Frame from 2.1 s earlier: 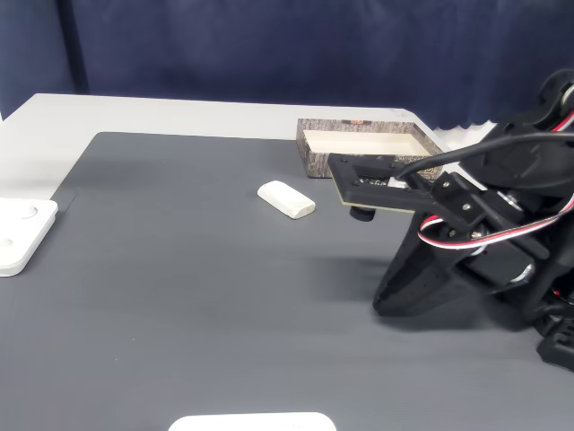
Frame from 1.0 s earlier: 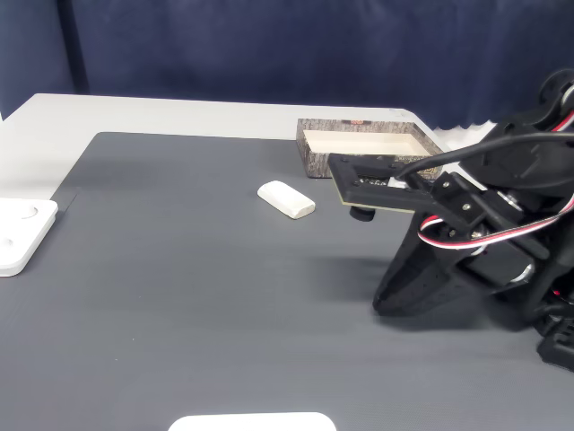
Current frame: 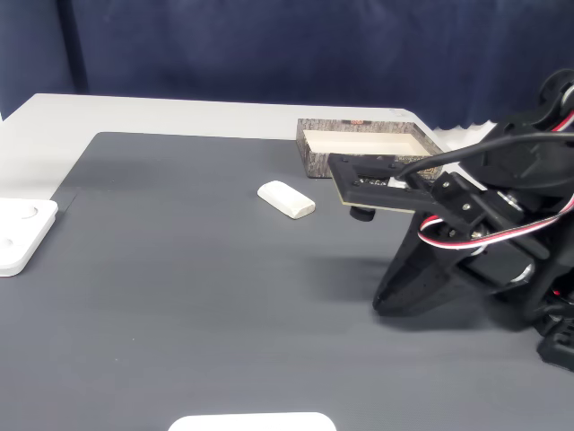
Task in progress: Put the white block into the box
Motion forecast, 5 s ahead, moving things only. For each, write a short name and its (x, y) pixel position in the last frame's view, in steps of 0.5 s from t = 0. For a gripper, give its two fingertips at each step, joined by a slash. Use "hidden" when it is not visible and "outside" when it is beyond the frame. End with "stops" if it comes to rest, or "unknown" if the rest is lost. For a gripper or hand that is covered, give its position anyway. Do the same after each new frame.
gripper: (417, 333)/(417, 332) (417, 332)/(417, 332) (399, 282)/(399, 282) (355, 228)/(354, 228) (320, 210)/(319, 209) (292, 200)/(291, 200) (293, 194)/(293, 194) (297, 194)/(291, 191) (304, 199)/(276, 185) (304, 203)/(274, 187) (304, 211)/(277, 196)

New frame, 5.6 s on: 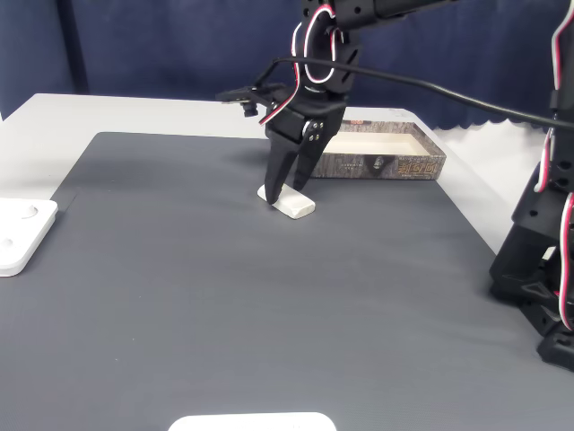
white block: (286, 199) (286, 199) (286, 199) (286, 199) (289, 194) (307, 157) (342, 119) (374, 131) (375, 132) (367, 130) (355, 142)
gripper: (301, 208)/(276, 195) (304, 211)/(279, 199) (304, 214)/(282, 204) (304, 218)/(285, 209) (303, 219)/(288, 212) (318, 174)/(302, 167) (357, 114)/(350, 105) (380, 139)/(380, 134) (369, 131)/(380, 129) (361, 128)/(373, 127) (346, 148)/(358, 147)

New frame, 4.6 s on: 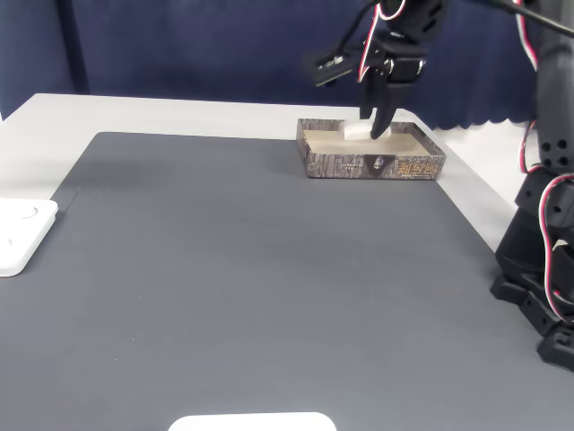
white block: (366, 130) (353, 143) (358, 148) (361, 154) stops
gripper: (357, 136)/(370, 135) (346, 149)/(358, 147) (350, 154)/(364, 152) (350, 154)/(377, 148) (349, 123)/(373, 116) (353, 99)/(360, 85) (379, 181)/(362, 170) (375, 236)/(374, 236) (375, 299)/(375, 299) (366, 313)/(365, 313) (362, 300)/(362, 300)

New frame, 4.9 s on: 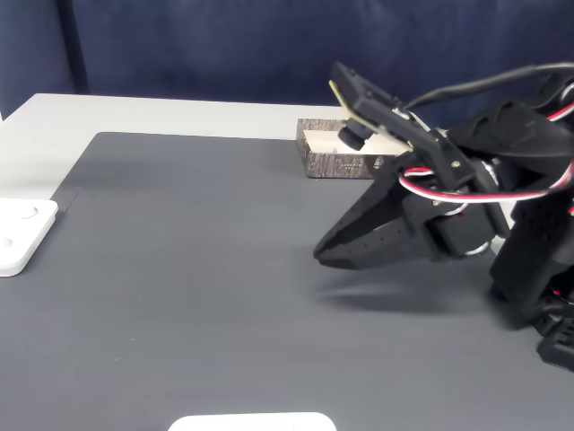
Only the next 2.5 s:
gripper: (355, 297)/(355, 297) (386, 314)/(385, 313) (394, 316)/(393, 315) (393, 315)/(393, 314) (403, 335)/(402, 334) (403, 335)/(403, 334)

